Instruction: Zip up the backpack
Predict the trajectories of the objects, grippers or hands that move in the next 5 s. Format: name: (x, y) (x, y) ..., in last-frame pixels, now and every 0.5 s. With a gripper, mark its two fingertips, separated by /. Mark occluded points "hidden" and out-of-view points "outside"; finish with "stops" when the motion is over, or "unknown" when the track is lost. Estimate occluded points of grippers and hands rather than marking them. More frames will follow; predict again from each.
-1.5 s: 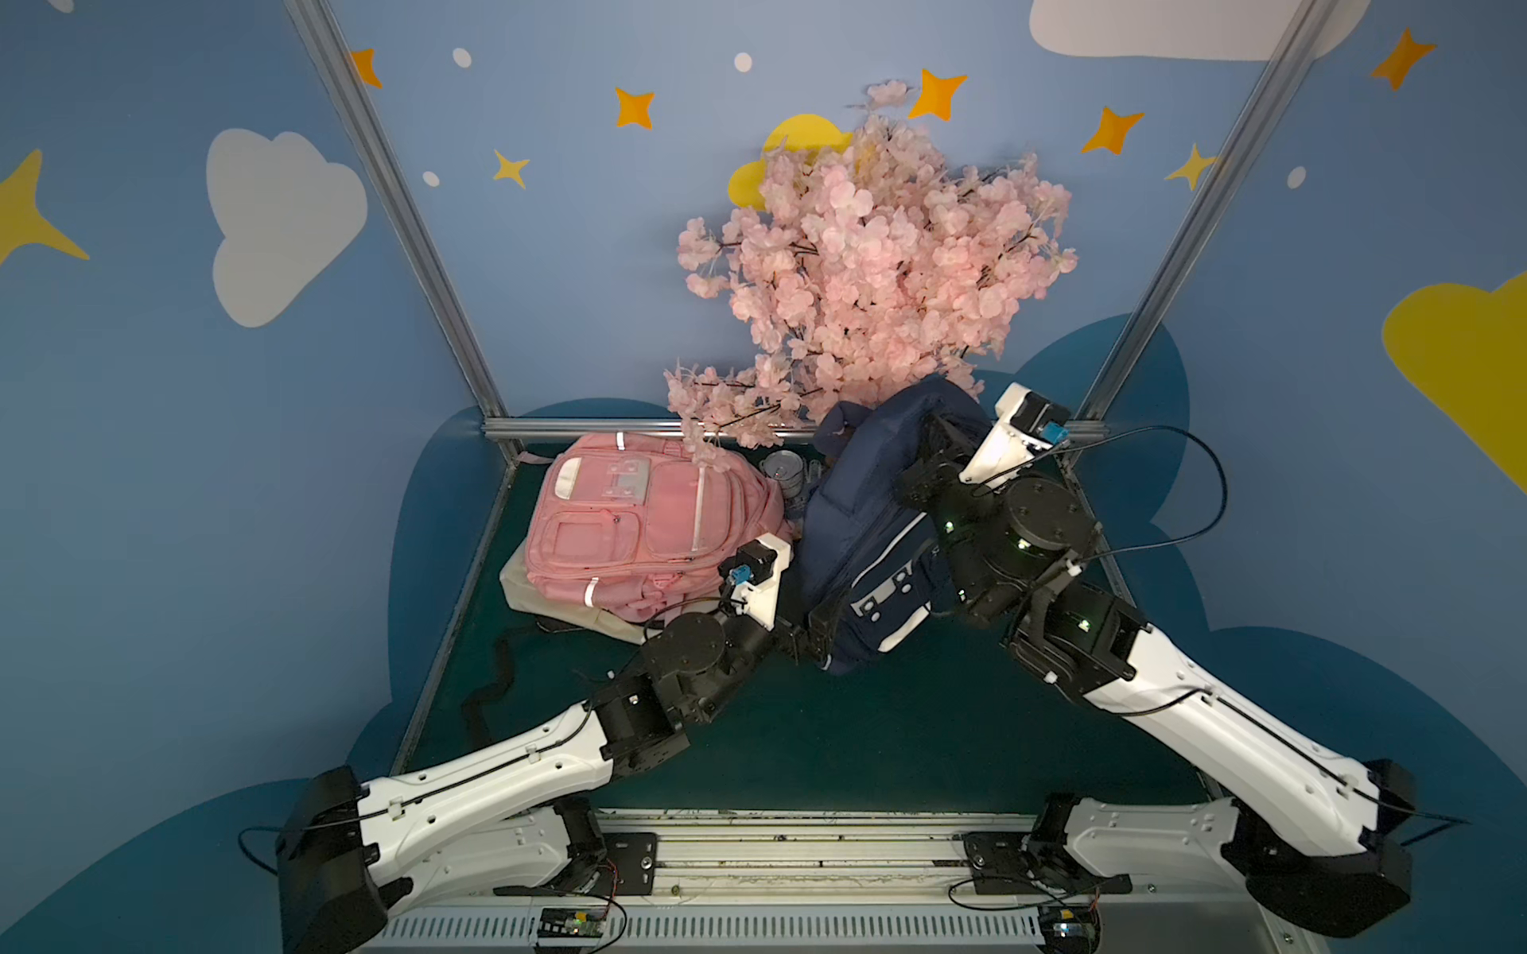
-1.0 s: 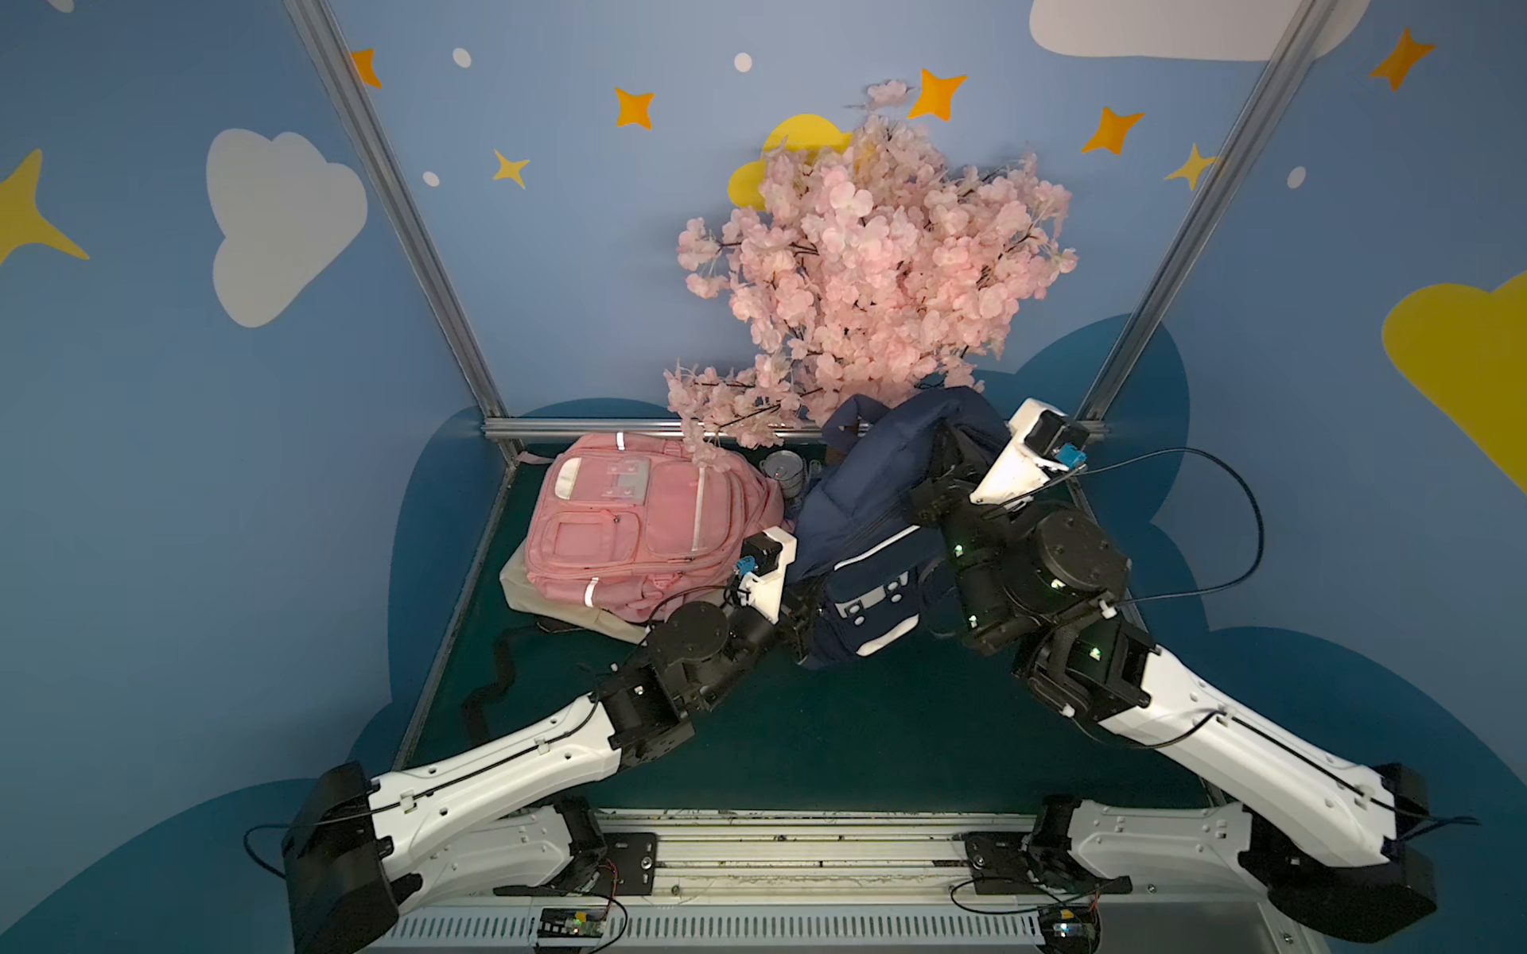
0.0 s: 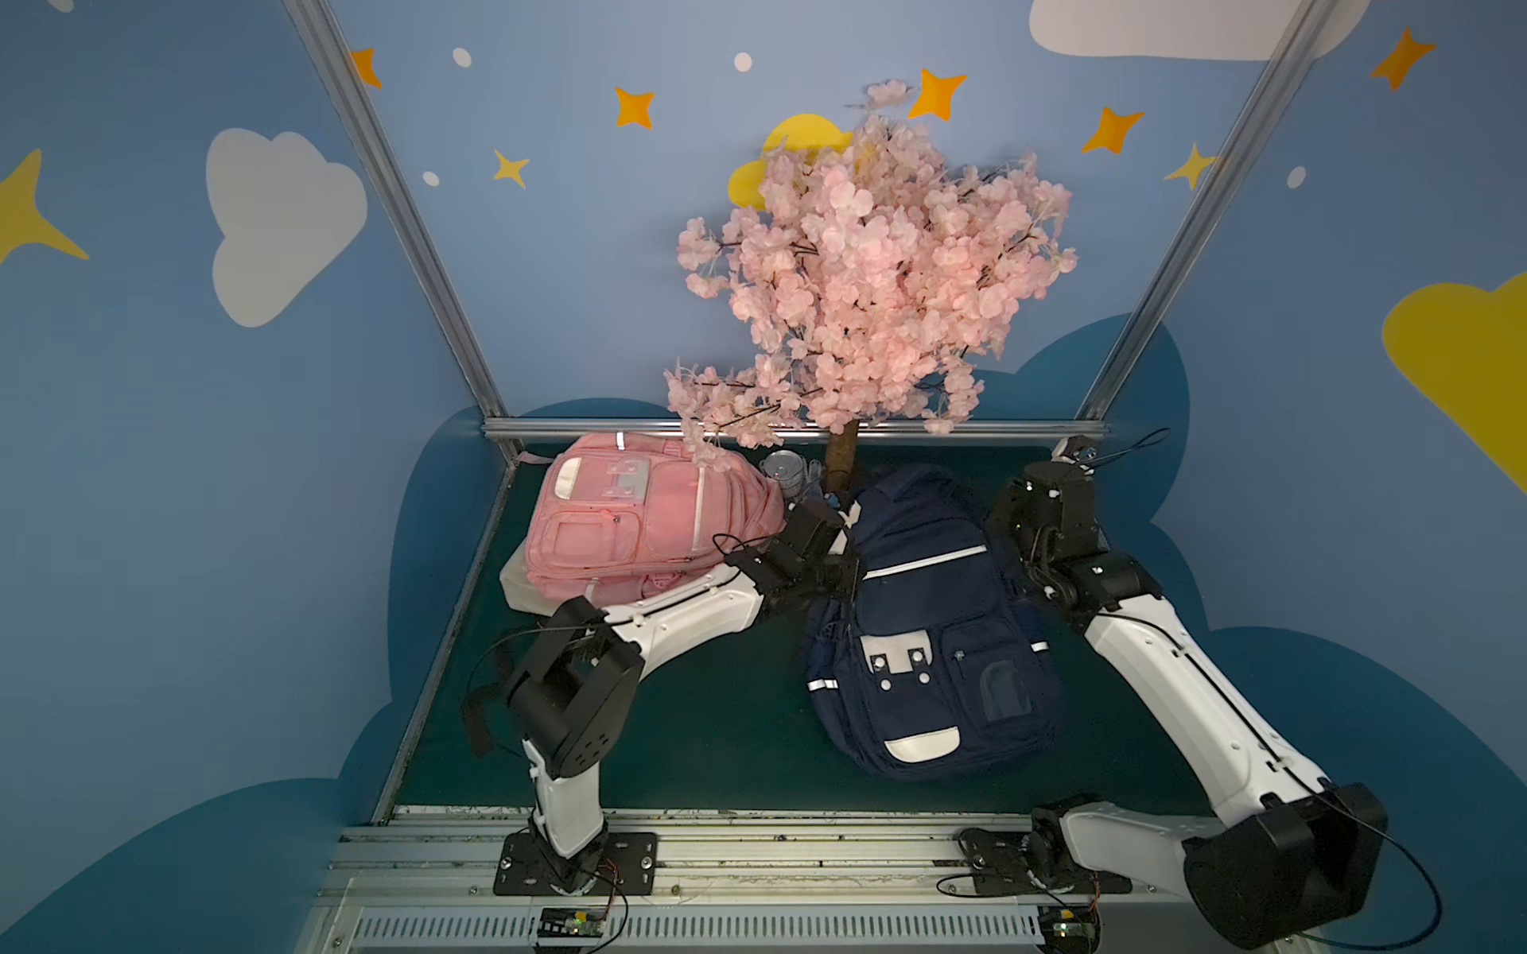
navy blue backpack: (933, 627) (953, 606) (974, 584) (1003, 580) (1010, 580) (1038, 576) stops
beige backpack: (620, 553) (620, 553) (620, 553) (620, 553) (620, 553) (620, 553) (620, 553) (620, 553) (620, 553) (622, 563) (644, 615)
robot's left gripper: (856, 566)/(862, 567) (864, 555)/(870, 556) (904, 523)/(911, 523) (884, 529)/(920, 530) (890, 600)/(920, 602) (940, 575)/(958, 575) (871, 543)/(916, 553) (739, 535)/(781, 544) (735, 535)/(768, 545) (729, 536)/(729, 537) (724, 552)/(725, 552)
robot's right gripper: (1005, 484)/(1037, 499) (958, 589)/(993, 605) (970, 643)/(997, 667) (1010, 625)/(1031, 654) (973, 646)/(996, 671) (997, 633)/(1015, 661) (972, 622)/(997, 646) (926, 641)/(954, 658) (924, 643)/(952, 660) (920, 643)/(949, 661) (897, 627)/(927, 641)

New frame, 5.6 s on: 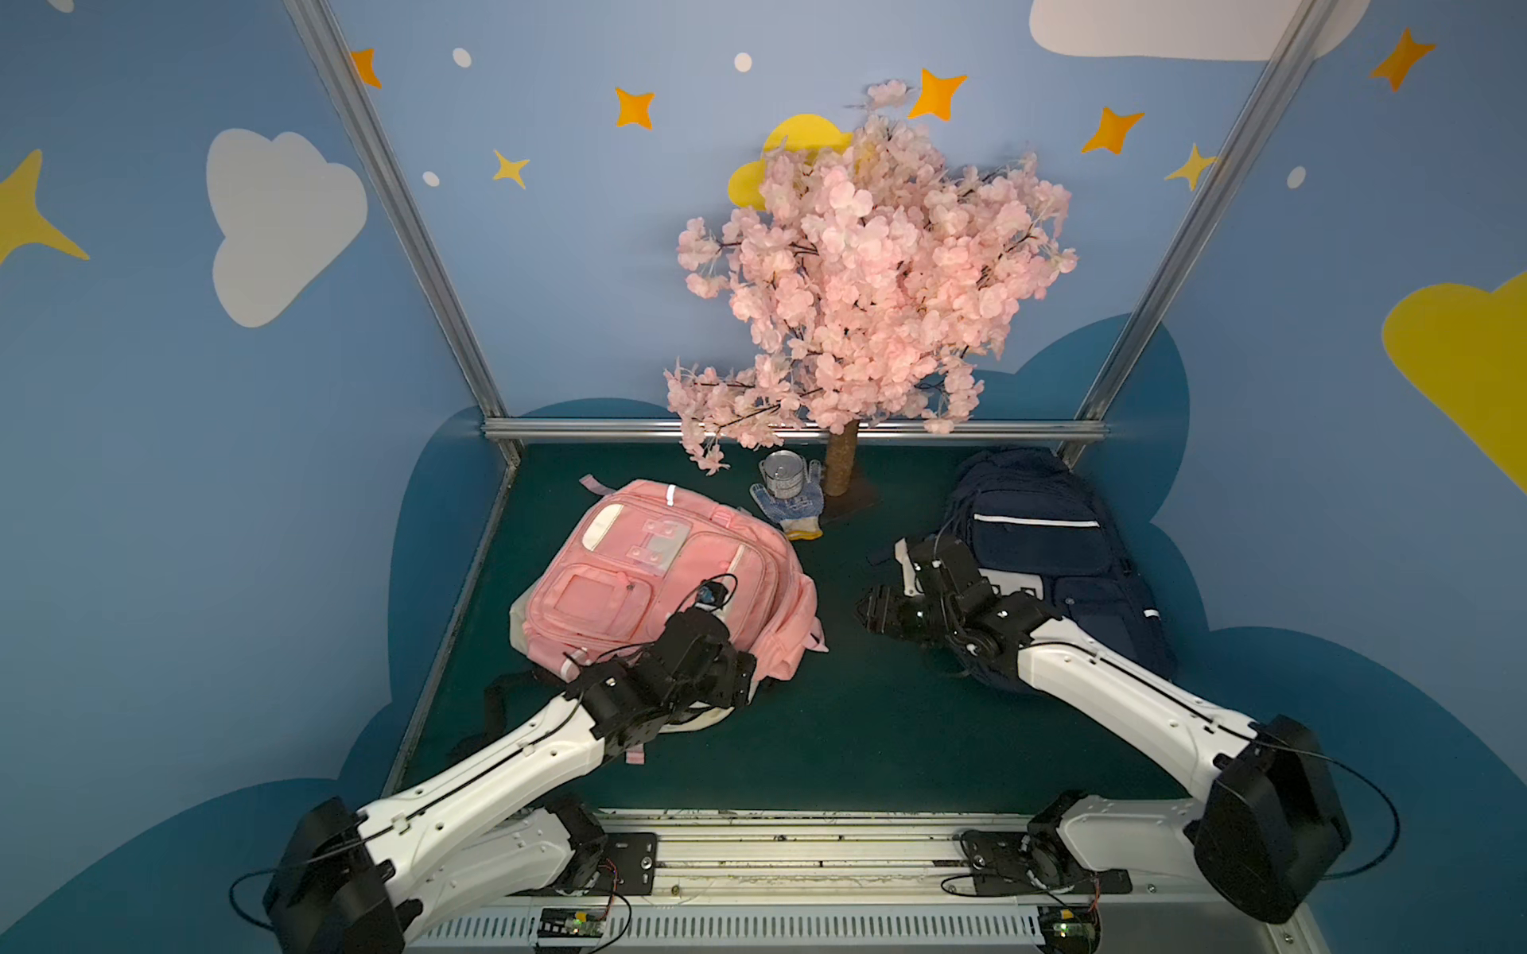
pink backpack: (668, 584) (665, 582) (652, 572) (634, 552) (632, 556) (671, 560) (780, 644) (777, 622) (784, 622) (792, 632) (794, 634)
beige backpack: (644, 627) (642, 623) (635, 612) (634, 608) (640, 651) (637, 653) (616, 634) (613, 603) stops
robot's left gripper: (704, 648)/(752, 660) (569, 685)/(614, 651) (583, 658)/(595, 644) (544, 582)/(545, 581) (545, 553)/(546, 552) (588, 532)/(588, 532) (700, 664)/(700, 663) (684, 625)/(684, 624) (697, 643)/(701, 641) (675, 633)/(712, 623) (743, 654)/(781, 653)
robot's right gripper: (854, 608)/(886, 615) (796, 579)/(827, 582) (762, 582)/(777, 582) (734, 538)/(735, 538) (746, 528)/(747, 528) (779, 546)/(780, 546) (883, 653)/(884, 653) (865, 651)/(866, 651) (893, 665)/(894, 665) (900, 662)/(935, 667) (812, 695)/(841, 697)

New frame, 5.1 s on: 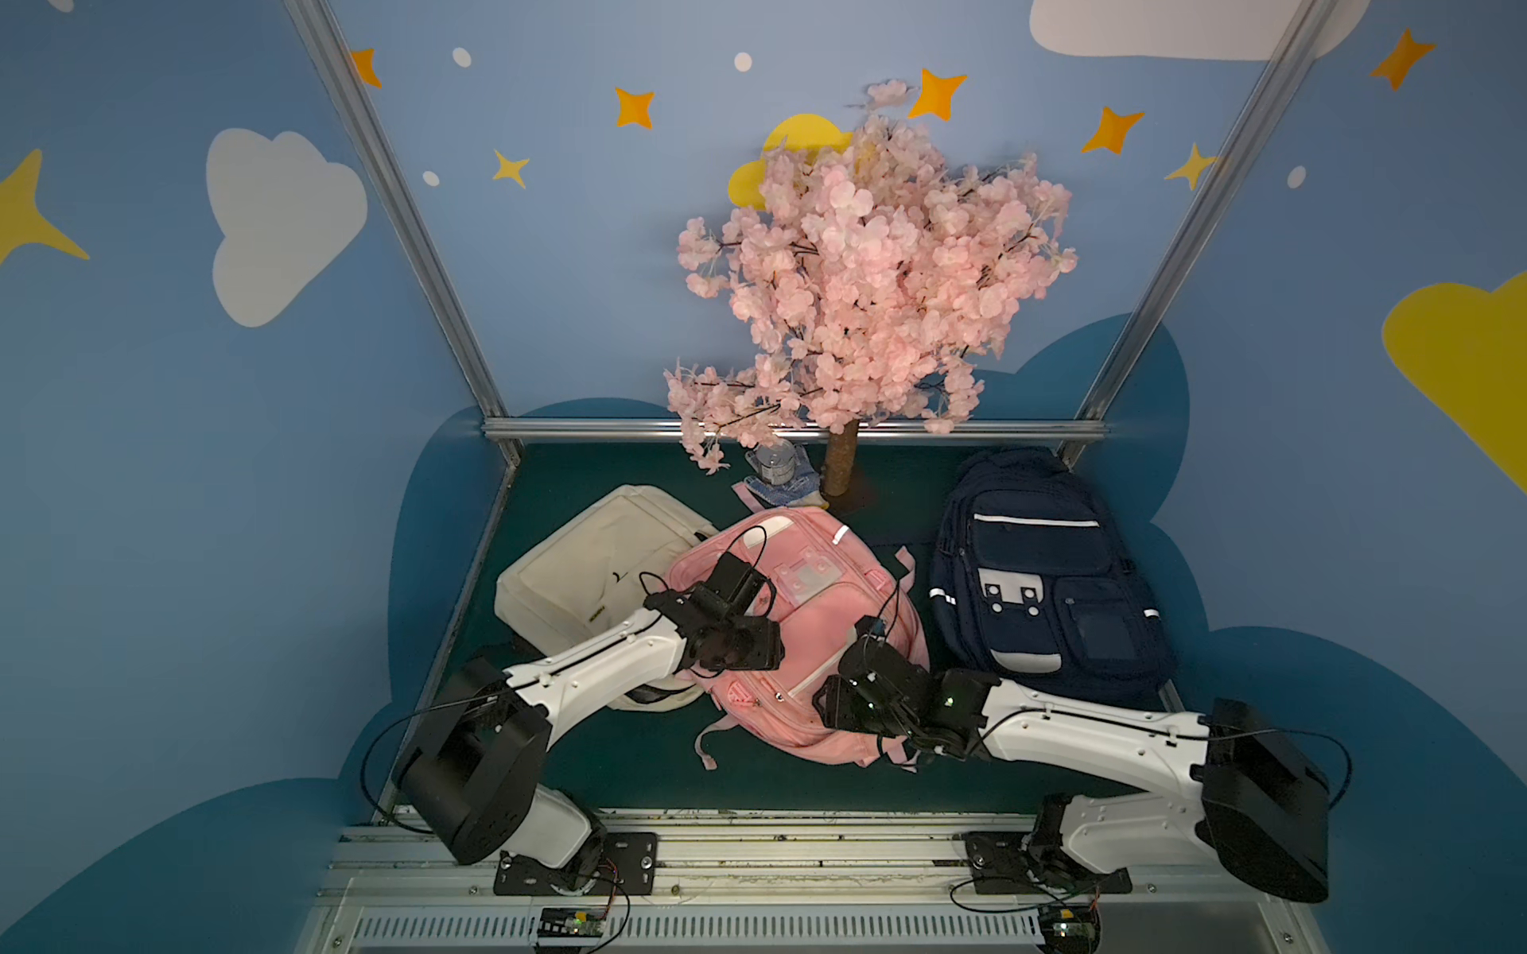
robot's left gripper: (746, 653)/(781, 653) (791, 665)/(792, 665) (815, 654)/(816, 654) (824, 647)/(825, 647) (825, 648)/(826, 648) (812, 654)/(813, 654) (805, 650)/(806, 649) (800, 653)/(801, 653) (776, 619)/(783, 619) (748, 677)/(780, 671) (767, 687)/(775, 684)
robot's right gripper: (816, 697)/(845, 700) (861, 667)/(888, 675) (876, 649)/(906, 657) (852, 701)/(876, 712) (838, 675)/(854, 692) (832, 677)/(836, 682) (844, 684)/(844, 685) (884, 694)/(884, 694) (816, 706)/(816, 706) (778, 717)/(779, 717) (777, 722)/(778, 722)

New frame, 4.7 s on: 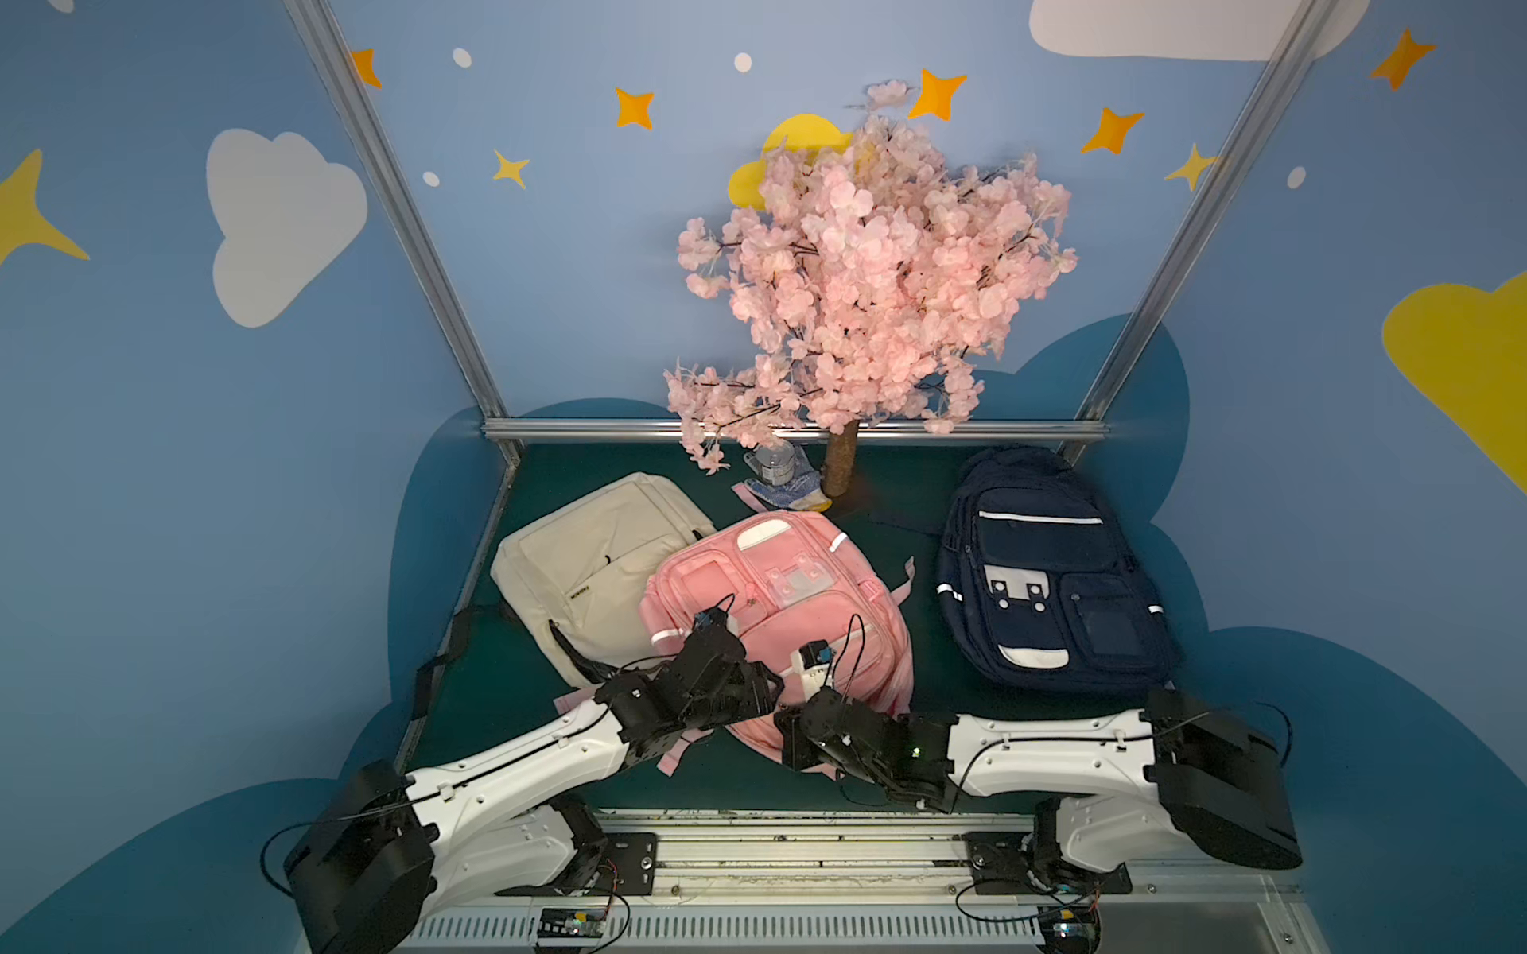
pink backpack: (778, 637) (777, 641) (774, 645) (771, 650) (769, 655) (766, 660) (764, 663) (766, 669) stops
robot's left gripper: (752, 691)/(781, 683) (772, 684)/(776, 683) (756, 695)/(783, 686) (768, 706)/(772, 705) (741, 706)/(760, 702) (811, 678)/(844, 700) (823, 685)/(828, 690) (823, 700)/(824, 701) (815, 683)/(841, 709) (834, 680)/(847, 694) (839, 693)/(840, 694)
robot's right gripper: (775, 718)/(776, 718) (803, 716)/(803, 716) (837, 709)/(837, 709) (828, 720)/(829, 719) (864, 689)/(865, 689) (850, 690)/(851, 690) (849, 693)/(849, 693) (878, 682)/(878, 682) (863, 690)/(863, 690) (862, 692)/(862, 692) (873, 677)/(873, 676)

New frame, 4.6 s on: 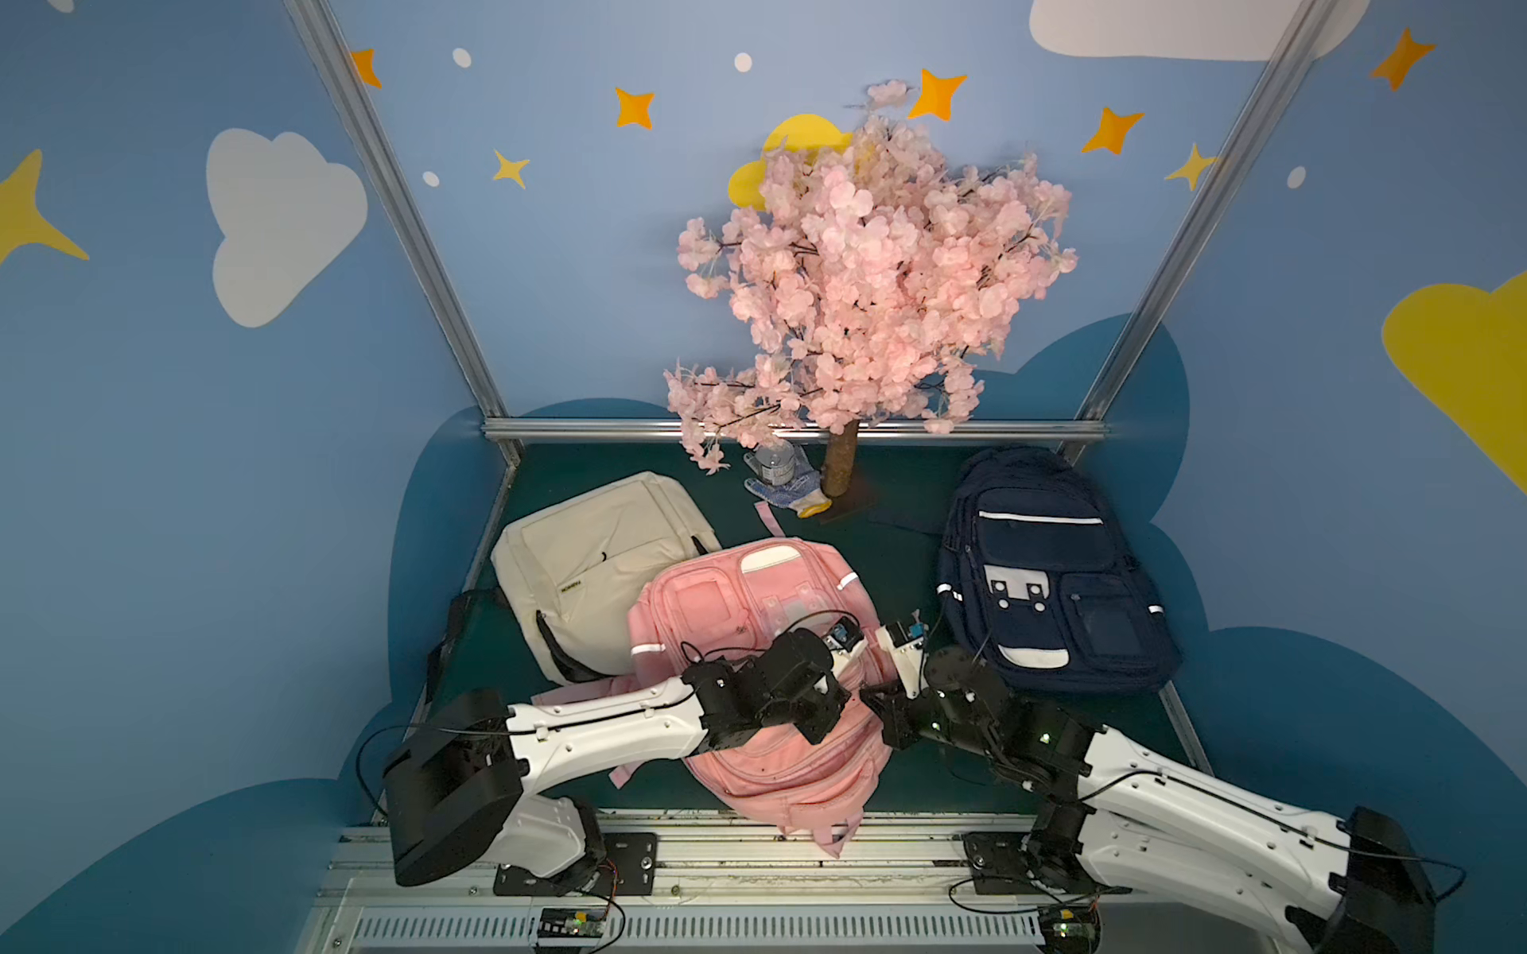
pink backpack: (761, 677) (759, 678) (758, 679) (758, 679) (769, 678) (771, 677) (785, 663) (803, 638) (820, 637) stops
robot's left gripper: (836, 684)/(846, 693) (837, 693)/(839, 695) (834, 697)/(835, 699) (842, 689)/(843, 691) (830, 648)/(867, 678) (642, 651)/(686, 639) (685, 650)/(692, 648) (731, 642)/(732, 642) (759, 675)/(760, 675) (770, 667)/(771, 667) (770, 669)/(772, 668)
robot's right gripper: (863, 691)/(863, 690) (872, 674)/(873, 674) (862, 660)/(862, 660) (864, 654)/(867, 653) (912, 644)/(946, 647) (883, 693)/(917, 704) (881, 702)/(886, 703) (922, 616)/(922, 617) (891, 551)/(924, 557) (849, 709)/(880, 711) (827, 722)/(848, 731)

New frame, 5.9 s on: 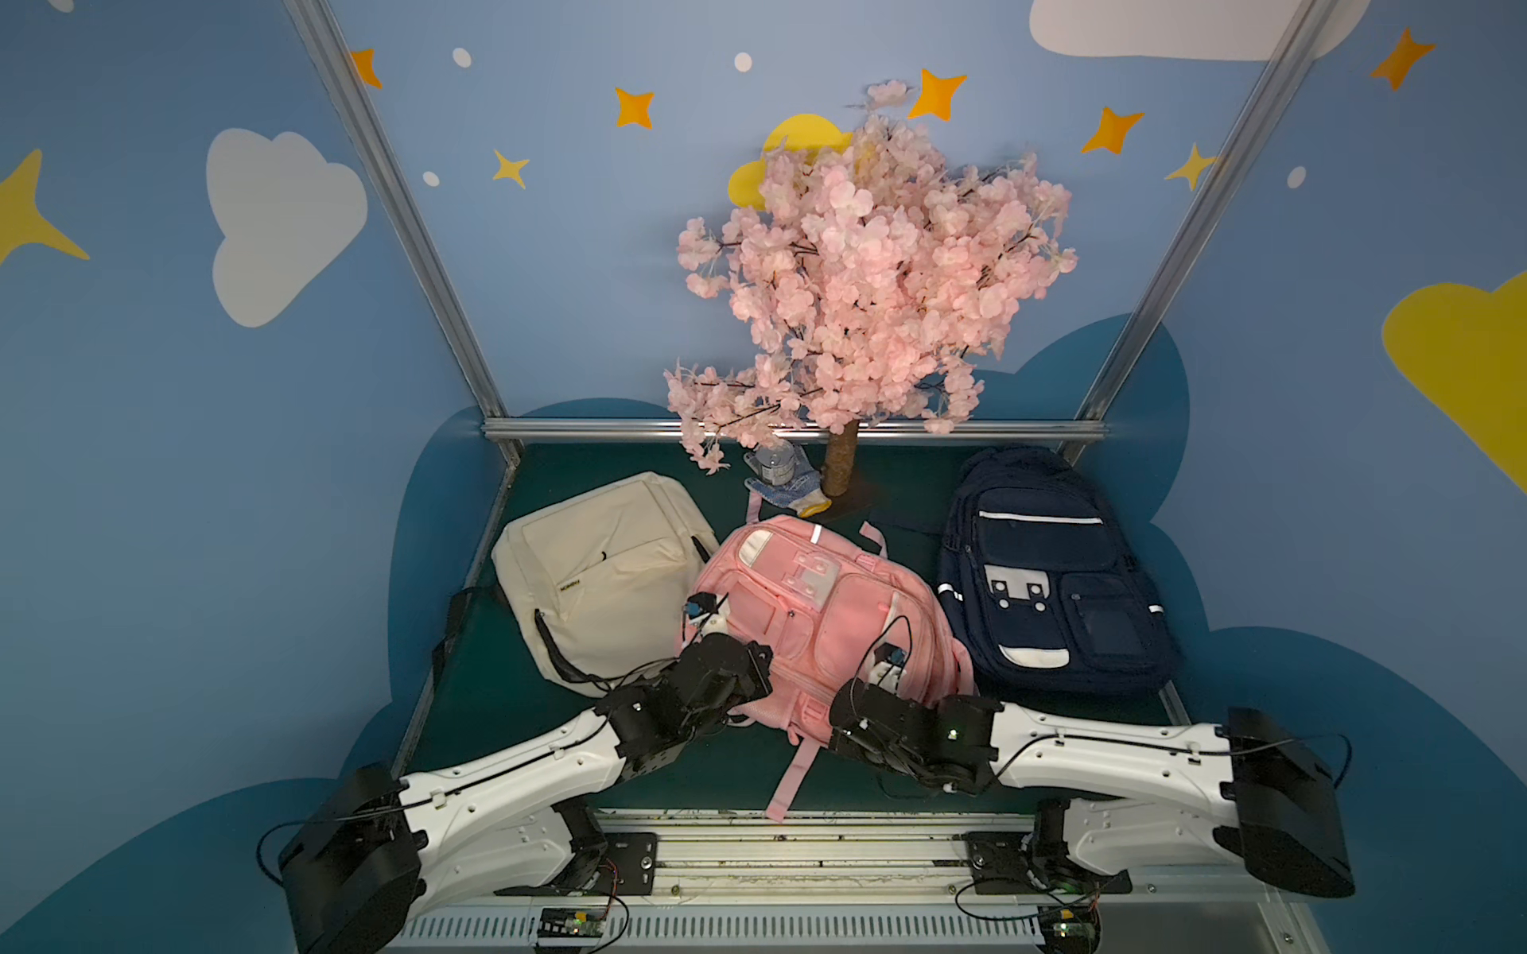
pink backpack: (823, 637) (808, 635) (793, 634) (778, 632) (773, 632) (787, 634) (779, 636) stops
robot's left gripper: (766, 650)/(767, 650) (744, 606)/(745, 606) (708, 656)/(736, 644) (731, 688)/(748, 679) (729, 669)/(731, 668) (742, 650)/(744, 649) (726, 608)/(735, 605) (719, 672)/(745, 673) (783, 680)/(808, 705) (802, 691)/(807, 697) (801, 693)/(803, 695)
robot's right gripper: (841, 725)/(842, 725) (874, 715)/(874, 715) (791, 729)/(791, 728) (773, 736)/(773, 736) (795, 728)/(796, 728) (857, 702)/(857, 702) (821, 694)/(821, 694) (792, 725)/(792, 725) (808, 711)/(809, 711) (820, 704)/(821, 704) (869, 676)/(870, 676)

